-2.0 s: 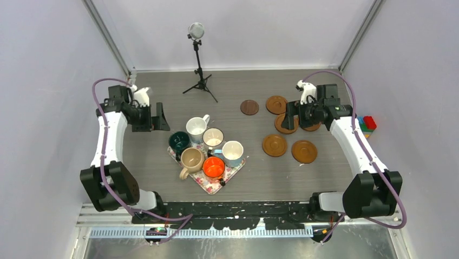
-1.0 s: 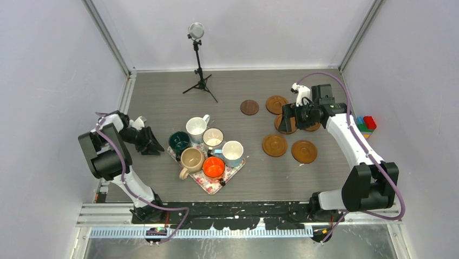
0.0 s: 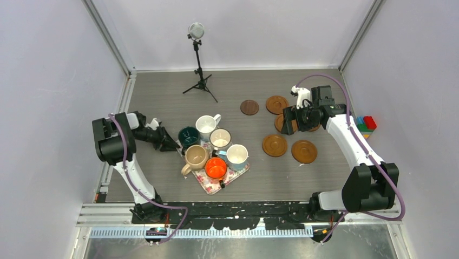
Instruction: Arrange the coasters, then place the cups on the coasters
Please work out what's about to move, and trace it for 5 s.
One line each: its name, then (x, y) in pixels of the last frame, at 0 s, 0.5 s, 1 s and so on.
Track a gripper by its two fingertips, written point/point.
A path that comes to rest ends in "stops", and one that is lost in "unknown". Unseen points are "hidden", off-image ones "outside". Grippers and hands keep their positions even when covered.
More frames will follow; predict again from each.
floral tray: (212, 159) (217, 153) (218, 149) stops
dark green mug: (189, 137) (201, 127) (207, 123) stops
white mug with pale blue base: (207, 127) (221, 122) (227, 121) stops
cream mug with dark rim: (220, 140) (227, 138) stops
beige mug: (196, 158) (199, 146) (201, 142) stops
orange mug: (216, 169) (211, 164) stops
brown wooden coaster: (309, 121) (309, 121) (309, 121) (309, 121) (309, 121) (309, 121) (310, 120) (315, 114) (320, 108) stops
robot's left gripper: (178, 149)/(180, 147) (189, 134)/(190, 131) (192, 127)/(198, 120) (162, 123)/(176, 114) (158, 128)/(175, 127) (159, 129)/(176, 129) stops
robot's right gripper: (282, 132)/(298, 127) (283, 132)/(298, 127) (284, 132)/(299, 128) (285, 114)/(301, 111) (288, 116)/(303, 114) (290, 121)/(304, 119) (291, 122)/(306, 121) (303, 115)/(318, 117) (307, 106)/(322, 108) (306, 101)/(320, 104) (301, 102)/(315, 104)

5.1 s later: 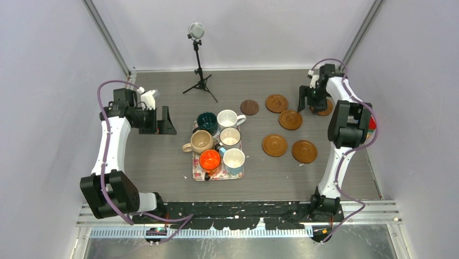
brown wooden coaster: (290, 119) (290, 119) (290, 119) (291, 119) (293, 117) (289, 123) (283, 134) stops
brown wooden coaster: (275, 145) (275, 145) (275, 145) (275, 145) (275, 145) (273, 148) (270, 153) stops
robot's right gripper: (299, 111)/(313, 113) (290, 116)/(303, 116) (292, 116)/(302, 115) (295, 111)/(304, 110) (292, 104)/(301, 103) (288, 112)/(296, 112) (289, 133)/(295, 131) (281, 100)/(292, 98) (276, 103)/(288, 102) (279, 103)/(287, 102) (287, 110)/(293, 110)

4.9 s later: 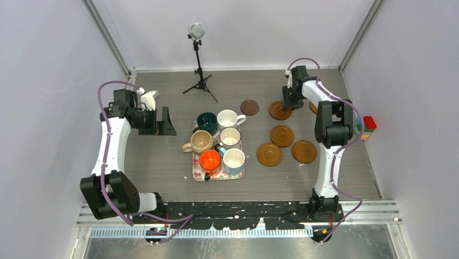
brown wooden coaster: (280, 110) (287, 109) stops
robot's right gripper: (286, 110)/(292, 110) (293, 109)/(299, 109) (293, 108)/(304, 109) (259, 94)/(270, 93) (252, 106)/(261, 104) (257, 109)/(263, 107) (261, 111)/(266, 110) (260, 112)/(269, 109) (294, 125)/(307, 123) (304, 147)/(317, 144) (313, 150)/(324, 148)

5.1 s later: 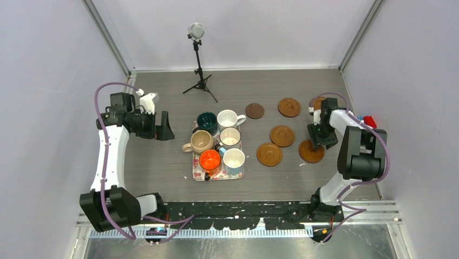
brown wooden coaster: (282, 136) (282, 136) (282, 136) (282, 136) (282, 136) (282, 136) (289, 138) (298, 144) stops
brown wooden coaster: (311, 151) (323, 151) (325, 149) stops
robot's right gripper: (316, 150)/(327, 148) (328, 150)/(338, 149) (331, 146)/(340, 145) (328, 137)/(339, 136) (290, 127)/(301, 124) (286, 133)/(296, 130) (291, 139)/(300, 136) (303, 146)/(312, 144) (293, 137)/(304, 133) (275, 147)/(285, 141) (271, 150)/(279, 144)

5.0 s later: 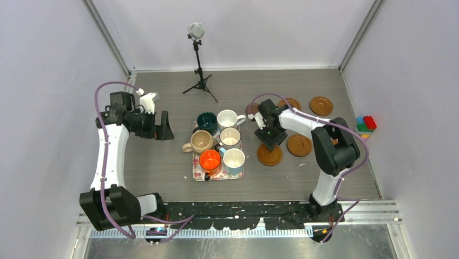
white mug with pale blue base: (227, 121) (227, 121) (227, 121) (227, 121) (227, 121) (227, 121) (227, 121) (227, 121) (230, 116) (233, 109) (271, 95)
brown wooden coaster: (270, 154) (269, 147) (267, 145) stops
robot's right gripper: (271, 150)/(279, 144) (271, 143)/(278, 138) (268, 142)/(275, 138) (264, 143)/(273, 137) (259, 120)/(267, 108) (246, 118)/(248, 104) (239, 122)/(239, 111) (239, 127)/(239, 120) (239, 126)/(239, 123) (241, 118)/(242, 116) (274, 99)/(276, 97)

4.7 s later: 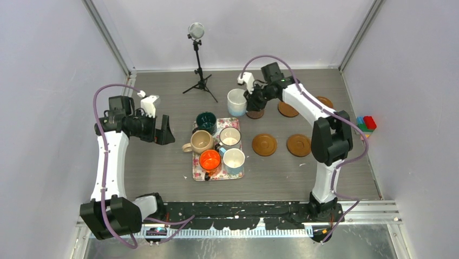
white mug with pale blue base: (237, 102) (294, 90) (318, 100) (323, 100) stops
robot's left gripper: (157, 135)/(174, 139) (157, 135)/(175, 139) (157, 135)/(174, 139) (156, 135)/(174, 138) (155, 134)/(173, 137) (154, 133)/(172, 136) (153, 133)/(172, 136) (154, 134)/(172, 138) (159, 134)/(176, 138) (179, 121)/(194, 120) (200, 117)/(214, 116)
robot's right gripper: (248, 109)/(249, 107) (300, 100)/(302, 98) (324, 110)/(327, 109) (330, 110)/(332, 109) (330, 108)/(332, 107) (329, 108)/(331, 107) (331, 113)/(339, 107) (326, 95)/(338, 86) (266, 104)/(274, 94) (261, 114)/(270, 105) (262, 116)/(271, 108)

